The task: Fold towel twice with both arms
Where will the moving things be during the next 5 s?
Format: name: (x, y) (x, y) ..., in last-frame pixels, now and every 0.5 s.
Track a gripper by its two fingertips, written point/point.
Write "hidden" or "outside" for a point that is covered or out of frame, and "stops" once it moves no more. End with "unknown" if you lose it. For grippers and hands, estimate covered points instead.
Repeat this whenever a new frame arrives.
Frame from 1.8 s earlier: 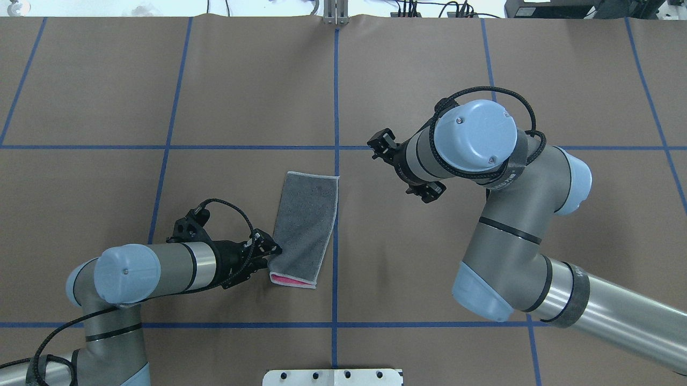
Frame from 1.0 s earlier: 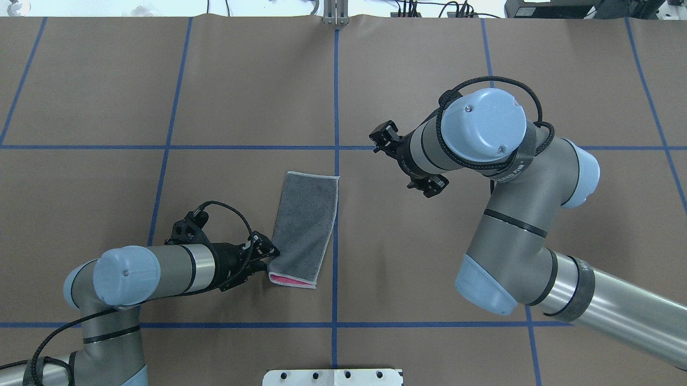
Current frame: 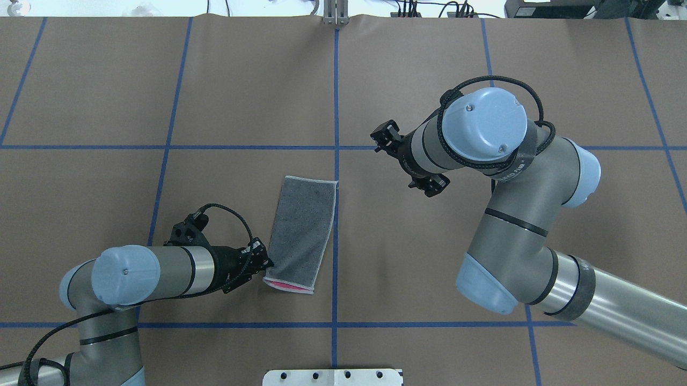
grey and pink towel: (302, 234) (302, 237) (307, 221) (315, 193) (328, 177) (333, 169) (336, 163) stops
robot's left gripper: (269, 264)/(270, 264) (271, 264)/(272, 263) (286, 235)/(286, 234) (288, 194)/(288, 193) (315, 167)/(315, 167) (325, 139)/(325, 138) (335, 131)/(335, 130) (340, 131)/(345, 123) (338, 128)/(359, 94) (317, 132)/(339, 96) (241, 140)/(266, 105)
robot's right gripper: (380, 150)/(411, 182) (380, 149)/(411, 182) (381, 148)/(411, 180) (380, 146)/(411, 179) (391, 138)/(422, 171) (414, 126)/(445, 160) (416, 126)/(447, 160) (417, 128)/(449, 161) (416, 129)/(448, 162) (397, 144)/(427, 176) (353, 143)/(378, 175)

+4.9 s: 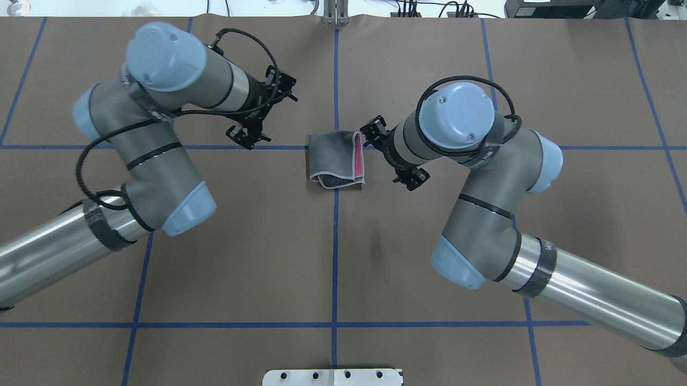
robot's left gripper: (254, 138)/(279, 103) (225, 143)/(251, 108) (225, 143)/(251, 108) (226, 143)/(252, 108) (226, 143)/(253, 108) (227, 142)/(253, 106) (229, 141)/(255, 105) (237, 137)/(263, 101) stops
robot's right gripper: (361, 144)/(387, 177) (335, 134)/(355, 167) (334, 141)/(354, 173) (335, 147)/(355, 178) (337, 150)/(357, 181) (340, 154)/(356, 179) (343, 159)/(353, 176) (349, 165)/(355, 175) (350, 165)/(356, 176) (346, 170)/(353, 181) (346, 172)/(352, 181)

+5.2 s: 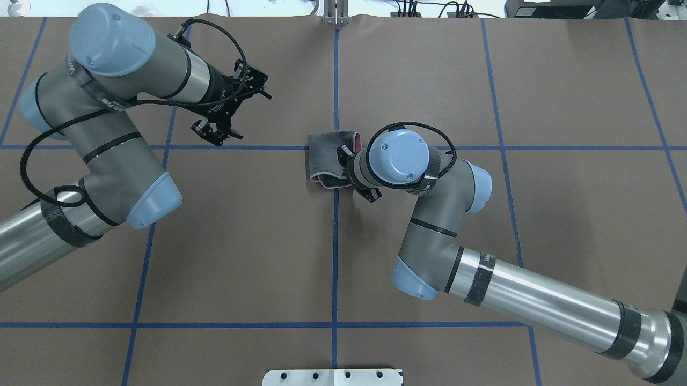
robot's left gripper: (241, 134)/(267, 98) (243, 133)/(268, 96) (243, 133)/(269, 96) (245, 133)/(270, 96) (247, 132)/(272, 95) (247, 132)/(273, 95) (247, 132)/(272, 95) (246, 130)/(271, 93) (239, 124)/(265, 86) (227, 117)/(254, 77) (223, 115)/(251, 74)
robot's right gripper: (347, 174)/(351, 180) (349, 177)/(350, 177) (354, 171)/(354, 172) (362, 169)/(362, 169) (369, 171)/(369, 171) (368, 166)/(376, 177) (359, 151)/(377, 178) (327, 132)/(349, 166) (308, 129)/(327, 163) (303, 132)/(321, 166) (313, 140)/(332, 172)

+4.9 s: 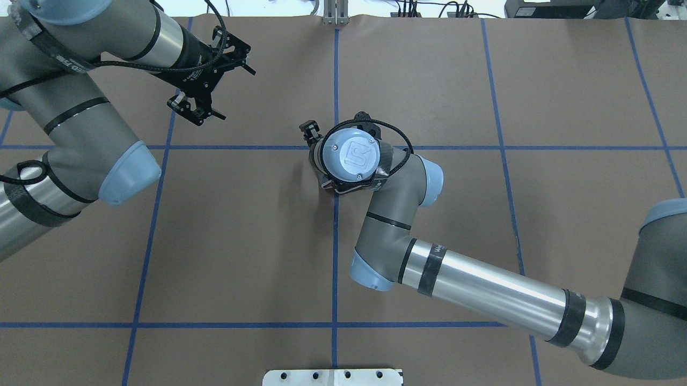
robot's left gripper: (224, 114)/(251, 74) (224, 114)/(251, 74) (224, 114)/(252, 74) (226, 113)/(254, 72) (228, 111)/(256, 71) (228, 112)/(256, 71) (228, 111)/(256, 71) (229, 111)/(256, 70) (228, 111)/(256, 70) (227, 110)/(254, 69) (191, 118)/(224, 83)
robot's right gripper: (310, 139)/(328, 172) (324, 141)/(343, 173) (330, 134)/(349, 167) (336, 138)/(355, 171) (342, 142)/(361, 174) (337, 127)/(357, 161) (329, 119)/(346, 153) (326, 130)/(344, 163) (328, 133)/(346, 166) (342, 118)/(360, 153) (406, 100)/(428, 134)

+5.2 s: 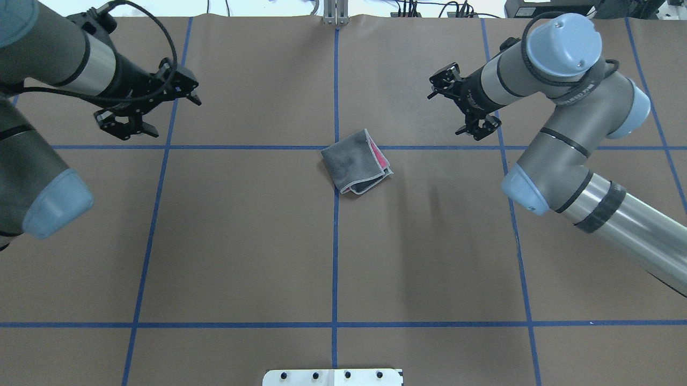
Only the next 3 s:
robot's left gripper: (157, 132)/(195, 104) (47, 152)/(95, 147) outside/(15, 172) outside outside outside outside
robot's right gripper: (432, 98)/(457, 131) (514, 107)/(546, 131) (608, 118)/(645, 132) (667, 133)/outside (684, 133)/outside (679, 134)/outside (679, 136)/outside

